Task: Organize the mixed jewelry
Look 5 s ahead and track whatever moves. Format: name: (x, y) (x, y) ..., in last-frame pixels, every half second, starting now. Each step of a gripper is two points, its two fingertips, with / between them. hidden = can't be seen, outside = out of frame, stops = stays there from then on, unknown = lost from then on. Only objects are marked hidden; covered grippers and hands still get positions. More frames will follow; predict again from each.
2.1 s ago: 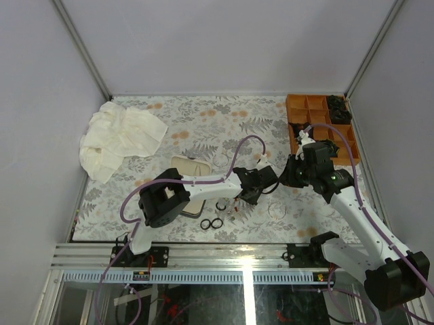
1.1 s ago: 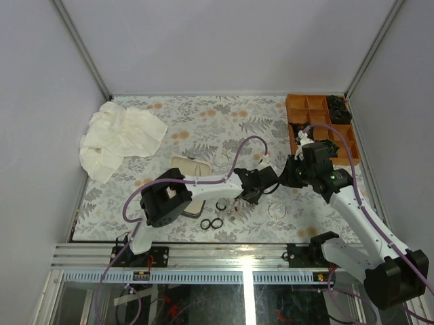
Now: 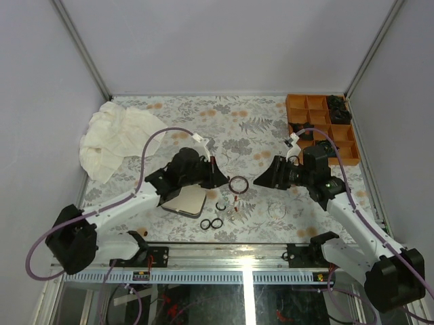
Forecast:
robot's right gripper: (254, 182)/(260, 183) (247, 168)/(247, 170) (236, 170)/(235, 172) (230, 172)/(230, 174) (227, 176)/(227, 177) stops

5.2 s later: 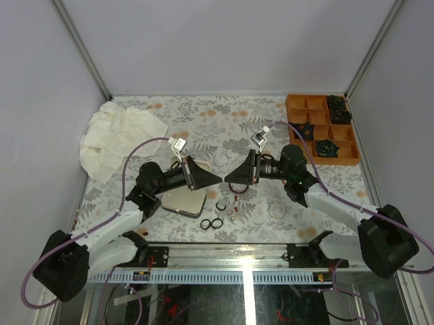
robot's left gripper: (223, 178)/(223, 178) (194, 155)/(195, 154) (165, 114)/(165, 113) (144, 112)/(143, 112) (135, 115)/(135, 115) (131, 117)/(131, 116) (127, 118)/(126, 118) stops
robot's right gripper: (225, 179)/(226, 180) (226, 176)/(227, 176) (219, 186)/(221, 185) (212, 189)/(214, 187) (201, 190)/(203, 188) (197, 197)/(199, 195) stops

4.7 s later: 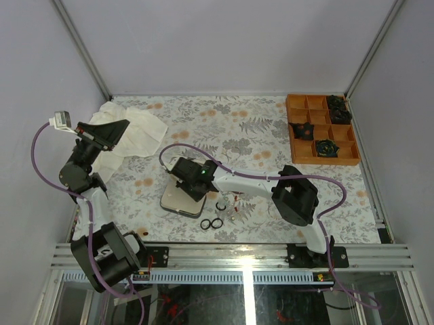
robot's left gripper: (126, 119)/(125, 119) (125, 119)/(125, 119) (125, 119)/(124, 119) (125, 119)/(124, 119) (125, 119)/(124, 119) (126, 121)/(125, 120) (123, 118)/(124, 114) (132, 129)/(136, 122) (181, 140)/(189, 132) (183, 141)/(196, 136) (180, 148)/(192, 143)
robot's right gripper: (196, 197)/(197, 195) (196, 197)/(197, 195) (196, 198)/(197, 196) (194, 200)/(198, 195) (191, 199)/(199, 191) (195, 192)/(206, 181) (219, 196)/(237, 182) (236, 207)/(257, 196) (243, 205)/(264, 195) (253, 197)/(270, 191) (247, 193)/(255, 190)

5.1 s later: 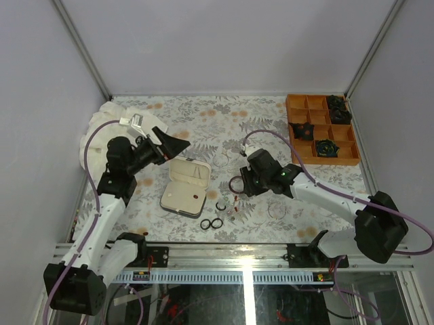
robot's left gripper: (179, 148)/(190, 142) (176, 147)/(187, 142) (173, 148)/(182, 141) (169, 146)/(177, 139) stops
robot's right gripper: (245, 191)/(252, 189) (239, 190)/(248, 187) (238, 180)/(247, 177) (231, 170)/(239, 168) (224, 167)/(234, 165) (227, 165)/(233, 164) (227, 169)/(233, 168) stops

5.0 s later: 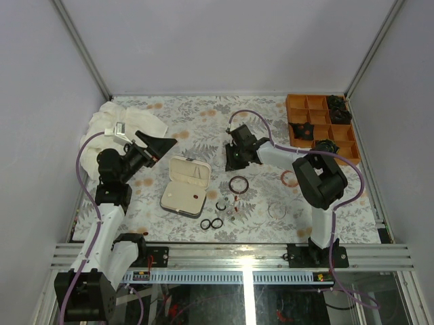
robot's left gripper: (169, 147)/(176, 140) (169, 147)/(176, 140) (169, 147)/(176, 140) (168, 147)/(175, 139) (160, 143)/(167, 133) (151, 138)/(154, 127) (142, 138)/(141, 128) (137, 141)/(135, 132) (134, 142)/(131, 133) stops
robot's right gripper: (227, 170)/(230, 169) (228, 168)/(230, 168) (229, 169)/(231, 168) (223, 170)/(226, 169) (219, 177)/(221, 175) (215, 185)/(217, 183) (201, 188)/(203, 186) (192, 193)/(194, 190) (184, 194)/(186, 191) stops

